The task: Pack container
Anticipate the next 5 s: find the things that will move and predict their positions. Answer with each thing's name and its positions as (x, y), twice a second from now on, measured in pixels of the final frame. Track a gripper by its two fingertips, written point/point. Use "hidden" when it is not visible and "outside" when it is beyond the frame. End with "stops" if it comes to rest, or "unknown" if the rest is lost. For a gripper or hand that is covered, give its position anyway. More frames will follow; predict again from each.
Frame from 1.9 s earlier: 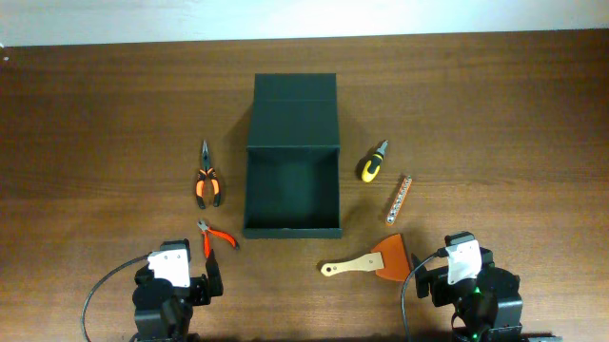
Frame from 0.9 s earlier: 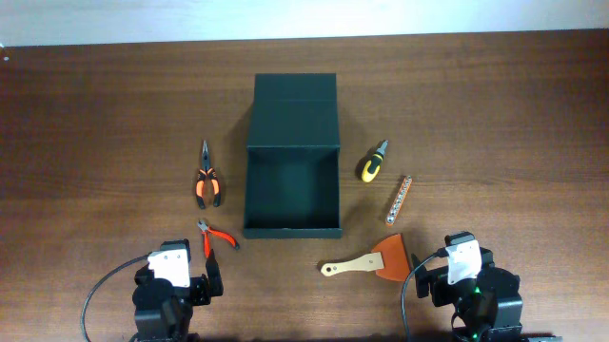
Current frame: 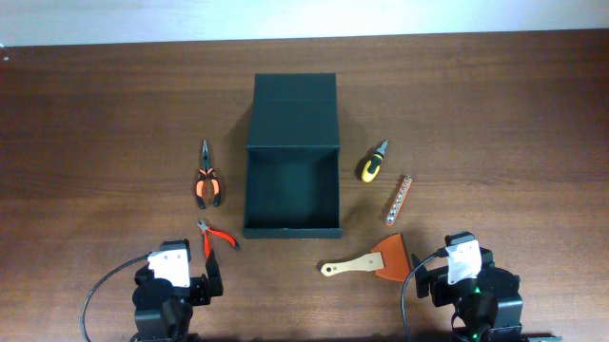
orange rail of metal sockets: (399, 199) (399, 199) (399, 199) (399, 199) (399, 199) (399, 199) (399, 199) (399, 199) (400, 201) (401, 194) (371, 175)
robot's right gripper: (415, 257)/(460, 244) (421, 231)/(469, 217) (414, 173)/(462, 172) (396, 165)/(440, 176) (392, 173)/(434, 187) (387, 190)/(425, 205) (388, 193)/(417, 205) (395, 196)/(408, 201) (399, 197)/(403, 198) (401, 190)/(403, 191) (393, 166)/(394, 167)

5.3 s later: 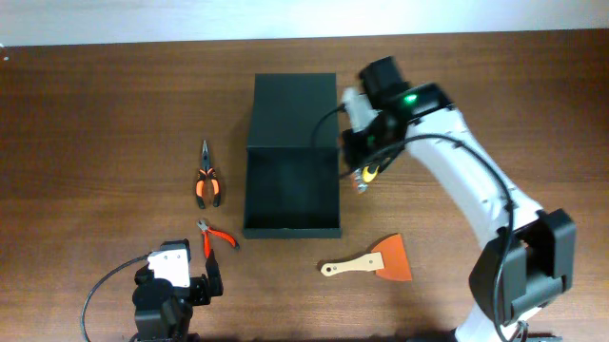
orange rail of metal sockets: (353, 163) (300, 190) (298, 199) stops
robot's right gripper: (342, 161)/(343, 161) (288, 181)/(290, 179) (295, 202)/(297, 199) (288, 194)/(295, 186) (329, 127)/(373, 117) (383, 116)/(426, 130) (367, 139)/(406, 154) (366, 158)/(397, 170) (371, 164)/(388, 170) (377, 165)/(382, 167) (381, 166)/(386, 167)

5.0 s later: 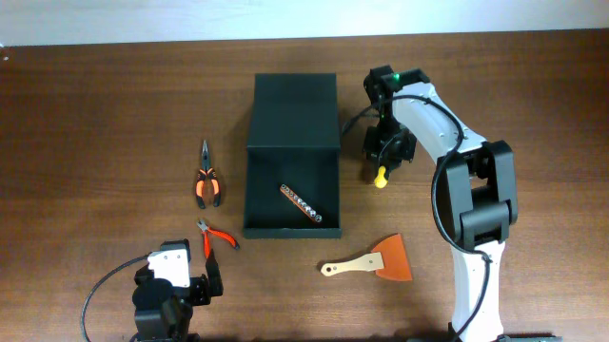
yellow and black stubby screwdriver: (383, 166) (388, 137) (333, 163) (290, 189) (296, 211) (293, 214) stops
robot's right gripper: (381, 166)/(386, 167) (386, 137)/(391, 137) (324, 150)/(327, 148) (281, 191)/(283, 189) (289, 210)/(291, 207) (287, 216)/(296, 203) (310, 192)/(327, 173) (369, 234)/(412, 219) (357, 259)/(401, 273) (347, 254)/(378, 284) (345, 254)/(373, 285)

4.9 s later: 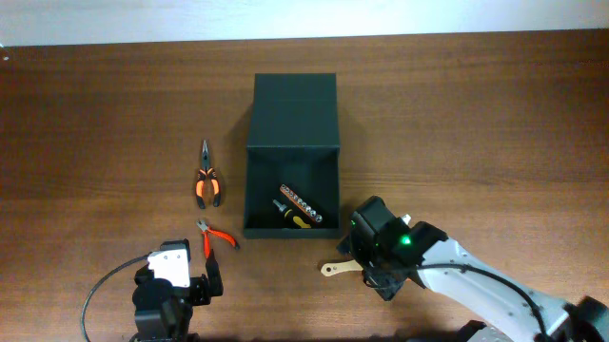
orange scraper with wooden handle: (372, 260) (372, 261) (375, 259) (378, 256) (379, 255) (379, 255) (377, 251) (374, 239) (361, 204) (327, 179) (313, 214)
robot's right gripper: (344, 252)/(373, 284) (350, 260)/(366, 278) (364, 264)/(374, 276) (367, 266)/(369, 268) (367, 267)/(375, 275) (368, 267)/(377, 275) (369, 270)/(371, 272) (365, 258)/(367, 260) (359, 222)/(361, 223) (327, 192)/(332, 191) (304, 182)/(310, 179)

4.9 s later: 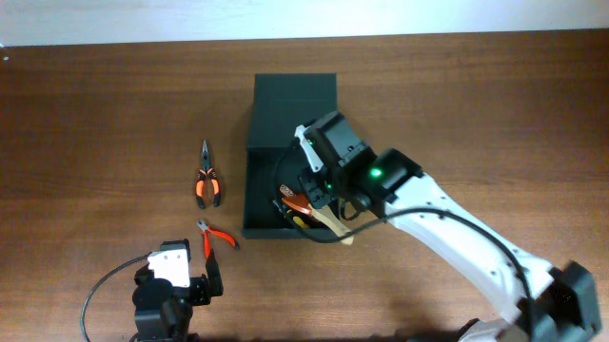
orange rail of metal sockets: (301, 203) (301, 203) (301, 203) (299, 203) (293, 199) (292, 199) (291, 200) (290, 199) (289, 196) (291, 196) (294, 196)
orange scraper with wooden handle: (313, 215) (311, 211) (310, 211) (309, 210) (306, 207) (307, 206) (307, 206) (297, 191) (288, 186) (296, 193) (299, 189)
robot's right gripper: (305, 180)/(312, 176) (306, 203)/(320, 194) (313, 215)/(330, 205) (319, 213)/(324, 210) (316, 214)/(325, 208) (321, 218)/(325, 215) (322, 218)/(324, 216) (308, 198)/(311, 196) (302, 199)/(304, 197) (297, 216)/(322, 199) (298, 199)/(339, 171)

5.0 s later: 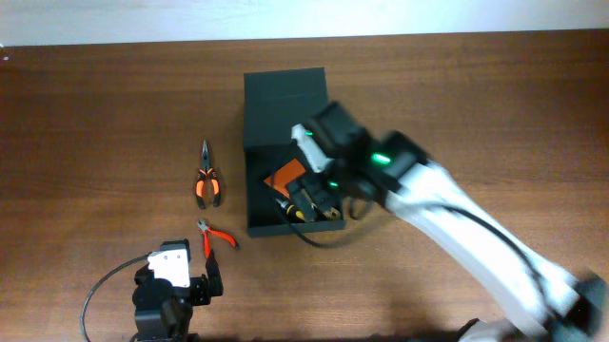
robot's left gripper: (161, 257)/(210, 252) (161, 257)/(210, 252) (161, 257)/(210, 253) (161, 257)/(210, 253) (160, 255)/(210, 251) (164, 207)/(222, 213) (171, 143)/(224, 138) (189, 154)/(234, 147) (195, 174)/(236, 163) (199, 189)/(238, 176) (214, 196)/(237, 189)
robot's right gripper: (298, 199)/(339, 171) (403, 247)/(456, 218) (424, 274)/(471, 250) stops

